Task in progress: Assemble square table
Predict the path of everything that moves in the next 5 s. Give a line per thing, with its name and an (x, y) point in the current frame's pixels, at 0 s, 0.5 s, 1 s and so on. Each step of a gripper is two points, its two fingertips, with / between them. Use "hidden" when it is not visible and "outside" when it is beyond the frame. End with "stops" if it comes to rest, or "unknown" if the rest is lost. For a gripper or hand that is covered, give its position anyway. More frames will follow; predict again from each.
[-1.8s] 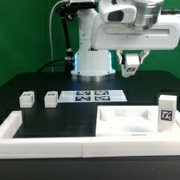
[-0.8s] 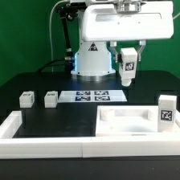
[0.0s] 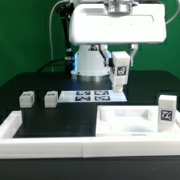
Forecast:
white table leg: (120, 71) (120, 71) (111, 74) (109, 76) (107, 78) (105, 80) (103, 88) (105, 94) (111, 100) (112, 104) (111, 106)
gripper: (112, 66)/(125, 66) (112, 66)/(126, 66) (102, 67)/(116, 68) (101, 67)/(115, 67) (96, 73)/(111, 73) (95, 74)/(111, 74) (91, 81)/(107, 81) (95, 87)/(111, 87) (101, 94)/(116, 94) (103, 98)/(118, 98) (100, 100)/(115, 100)

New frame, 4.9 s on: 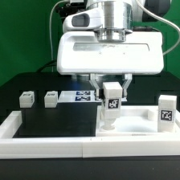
white table leg: (112, 105) (108, 109) (108, 112) (107, 113) stops
white square tabletop: (138, 123) (136, 123) (135, 122) stops
gripper: (102, 98)/(117, 98) (99, 104)/(114, 104) (100, 106)/(115, 106) (93, 106)/(120, 107) (90, 106)/(123, 107) (87, 98)/(121, 98) (91, 101)/(124, 100) (95, 103)/(128, 100) (94, 103)/(126, 100) (90, 103)/(121, 99) (98, 102)/(113, 100)

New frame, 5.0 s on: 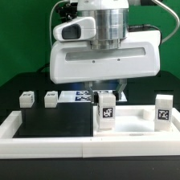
white table leg: (107, 114) (108, 114) (110, 114) (113, 113) stops
white table leg: (164, 114) (165, 113) (167, 112) (169, 111) stops
gripper: (98, 102)/(113, 100) (99, 101)/(114, 101) (108, 101)/(121, 103) (106, 100)/(125, 104) (99, 101)/(132, 104) (98, 103)/(132, 102) (98, 104)/(129, 100) (100, 105)/(123, 100) (105, 104)/(118, 101) (105, 103)/(120, 102) (107, 102)/(121, 104)

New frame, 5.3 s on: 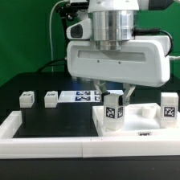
gripper: (108, 102)/(121, 104) (109, 102)/(120, 105) (98, 101)/(128, 106) (96, 103)/(130, 104) (96, 105)/(129, 102) (96, 106)/(126, 101) (104, 105)/(118, 103) (104, 104)/(119, 103) (105, 104)/(121, 105) (108, 103)/(121, 106) (105, 102)/(126, 107)

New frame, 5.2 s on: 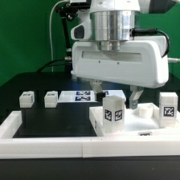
white square tabletop: (135, 121) (135, 121) (135, 121) (135, 121) (135, 121) (134, 121) (134, 122) (134, 122) (135, 122) (140, 123) (140, 123)
white table leg: (168, 111) (168, 111) (168, 111) (168, 111) (168, 111) (167, 112) (166, 112) (167, 112) (168, 112) (172, 114) (172, 114)
gripper: (103, 102)/(128, 107) (99, 103)/(132, 106) (97, 105)/(131, 105) (96, 106)/(129, 104) (96, 107)/(123, 102) (103, 106)/(115, 104) (103, 105)/(116, 103) (104, 105)/(119, 104) (105, 104)/(120, 105) (109, 104)/(122, 106) (110, 104)/(121, 106)

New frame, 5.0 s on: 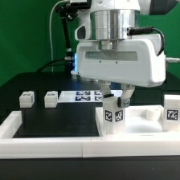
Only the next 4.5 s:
gripper: (110, 104)/(121, 106) (101, 104)/(129, 108) (98, 105)/(132, 106) (95, 106)/(129, 105) (96, 107)/(127, 104) (97, 108)/(123, 104) (104, 106)/(115, 104) (104, 106)/(117, 105) (104, 106)/(119, 106) (107, 105)/(122, 106)

